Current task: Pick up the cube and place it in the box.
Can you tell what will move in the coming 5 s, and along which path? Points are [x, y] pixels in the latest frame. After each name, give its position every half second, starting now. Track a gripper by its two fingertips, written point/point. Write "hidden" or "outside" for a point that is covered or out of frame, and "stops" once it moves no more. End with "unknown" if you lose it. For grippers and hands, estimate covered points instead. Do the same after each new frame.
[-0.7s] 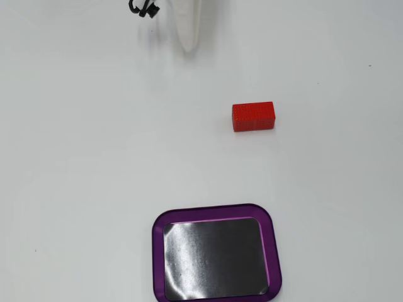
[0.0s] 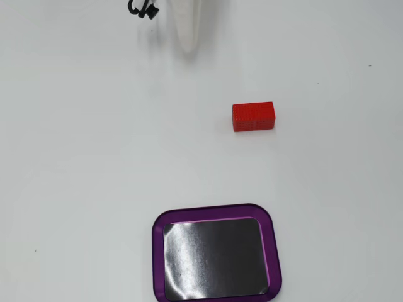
red block: [254, 116] [254, 116] [254, 116] [254, 116] [253, 116] [253, 115] [241, 108] [224, 73] [204, 118] [199, 190] [216, 234]
white robot gripper: [188, 52]/[190, 49] outside [227, 99]/[226, 81] [238, 133]/[238, 100] [253, 136]/[251, 104] [268, 130]/[263, 104] [248, 124]/[246, 102] [234, 88]/[232, 71] [215, 132]/[214, 115] [208, 208]/[208, 186] [212, 226]/[211, 202]

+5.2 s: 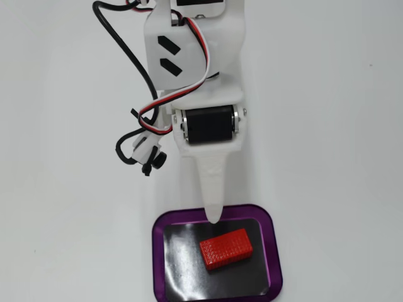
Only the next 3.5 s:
white robot gripper: [214, 223]/[213, 199] [203, 123]/[203, 118] outside outside outside [199, 55]/[200, 52] [199, 51]/[200, 48] [199, 50]/[200, 48]

